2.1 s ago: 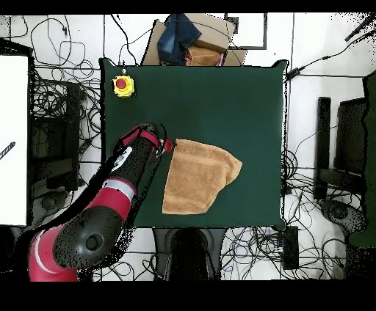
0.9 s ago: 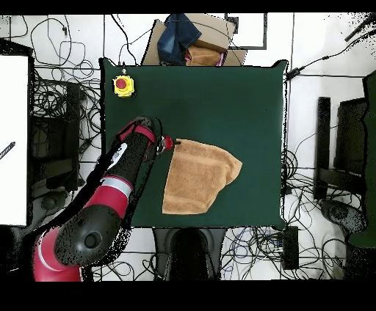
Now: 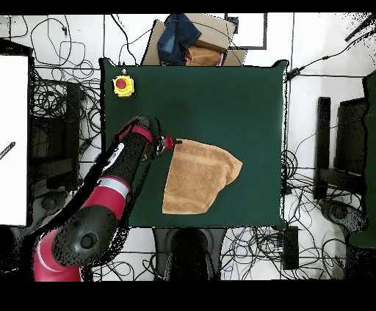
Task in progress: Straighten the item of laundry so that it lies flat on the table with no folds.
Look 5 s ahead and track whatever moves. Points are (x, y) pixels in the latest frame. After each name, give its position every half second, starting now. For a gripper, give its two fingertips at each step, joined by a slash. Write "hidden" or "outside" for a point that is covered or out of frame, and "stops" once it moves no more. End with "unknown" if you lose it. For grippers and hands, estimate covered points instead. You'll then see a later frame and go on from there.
robot gripper: (182, 141)/(180, 143) (182, 141)/(180, 143) (182, 141)/(181, 142) (183, 141)/(181, 142) (183, 141)/(181, 142) (183, 141)/(181, 142) (185, 142)/(183, 143) (188, 145)/(187, 147) stops

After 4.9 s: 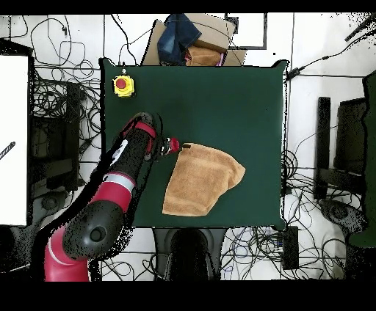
orange towel: (200, 179) (201, 178) (201, 178) (201, 178) (201, 178) (201, 178) (201, 178) (201, 178) (200, 177) (198, 175) (196, 172)
robot gripper: (190, 146)/(189, 147) (187, 144)/(186, 146) (187, 144)/(186, 146) (187, 144)/(186, 146) (187, 144)/(187, 146) (187, 144)/(187, 146) (187, 144)/(186, 146) (186, 143)/(186, 145) (184, 142)/(183, 144) (179, 141)/(178, 142) (174, 138)/(173, 140)

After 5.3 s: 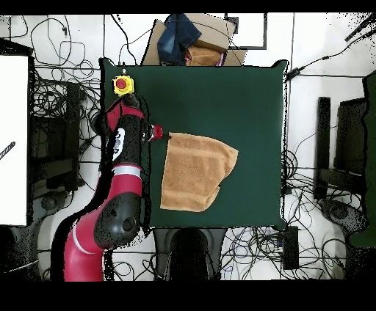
orange towel: (195, 170) (193, 166) (191, 163) (187, 160) (185, 158) stops
robot gripper: (171, 137)/(170, 138) (167, 134)/(166, 135) (163, 131)/(162, 133) (157, 129)/(157, 130) (154, 127)/(154, 129) (154, 127)/(154, 129) (156, 127)/(155, 129) (157, 126)/(156, 128) (158, 126)/(157, 128) (160, 127)/(159, 129) (164, 130)/(163, 133)

